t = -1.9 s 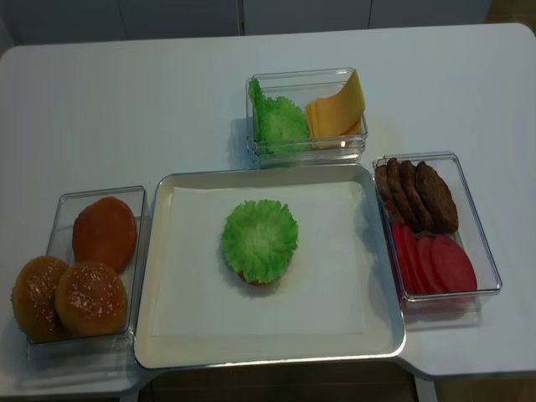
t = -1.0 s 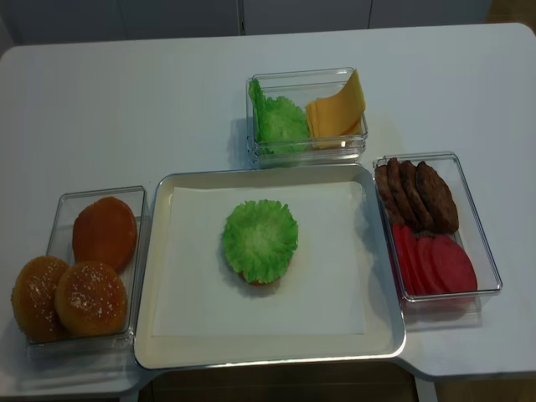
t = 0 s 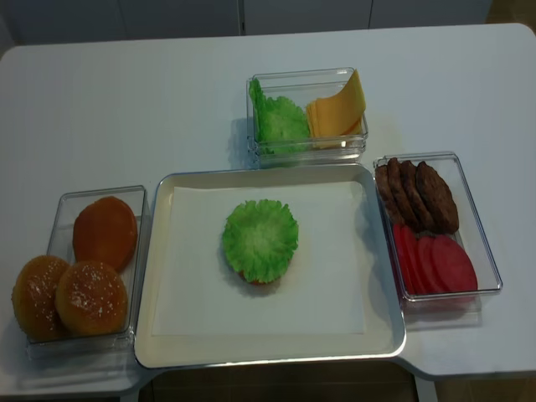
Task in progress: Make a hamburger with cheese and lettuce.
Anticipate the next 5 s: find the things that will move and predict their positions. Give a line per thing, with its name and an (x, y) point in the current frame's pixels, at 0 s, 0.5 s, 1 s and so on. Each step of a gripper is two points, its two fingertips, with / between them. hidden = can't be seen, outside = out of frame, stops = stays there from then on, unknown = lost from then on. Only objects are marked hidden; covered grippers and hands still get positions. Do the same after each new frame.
black robot gripper: outside outside outside (462, 205)/(495, 201) (391, 237)/(422, 231) (389, 245)/(419, 239) (388, 253)/(416, 246) (390, 254)/(412, 248) (390, 252)/(409, 247) (389, 252)/(407, 246) (386, 255)/(405, 248)

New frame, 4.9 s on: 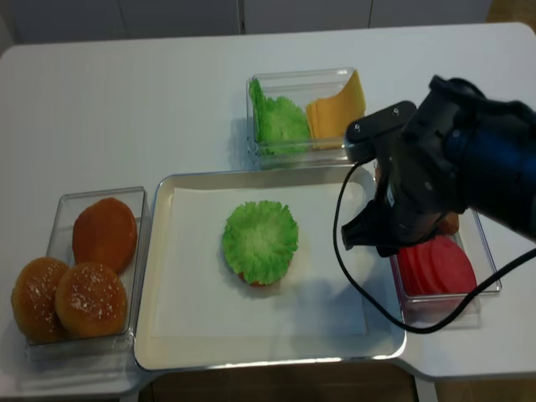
red tomato slice: (402, 258) (402, 258) (402, 258) (402, 258) (402, 257) (403, 254) (390, 234) (372, 207) (350, 186) (308, 196) (288, 200)
black robot gripper: (386, 255)/(405, 249) (386, 253)/(405, 247) (386, 251)/(404, 245) (390, 249)/(401, 245) (392, 247)/(400, 244) (394, 244)/(402, 240) (382, 221)/(390, 218) (365, 192)/(373, 189) (344, 169)/(352, 166) (299, 183)/(307, 179) (278, 191)/(286, 186)

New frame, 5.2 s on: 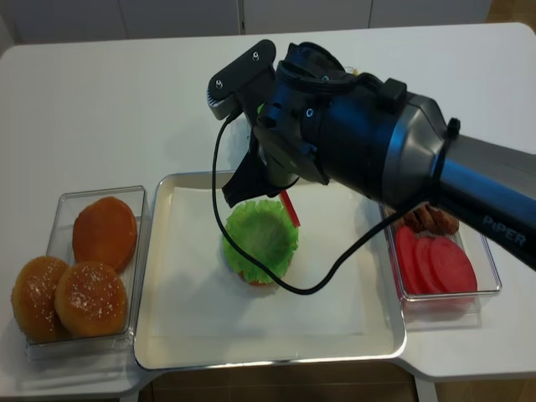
red tomato slice: (286, 200) (284, 211) (280, 215) (279, 215) (278, 217) (276, 220) (274, 223) (271, 228) (268, 233) (265, 238) (264, 240)
black robot gripper: (275, 193)/(283, 188) (274, 204)/(282, 199) (269, 207)/(278, 203) (266, 211)/(278, 204) (260, 217)/(283, 204) (256, 222)/(284, 206) (253, 227)/(285, 207) (258, 218)/(293, 198) (266, 205)/(303, 185) (273, 191)/(314, 173) (348, 139)/(387, 129)

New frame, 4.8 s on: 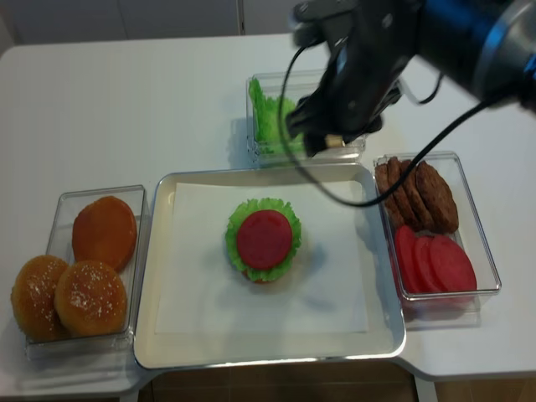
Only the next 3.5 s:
black robot gripper: (312, 154)/(352, 141) (413, 127)/(450, 124) (471, 185)/(509, 183) outside outside outside outside outside

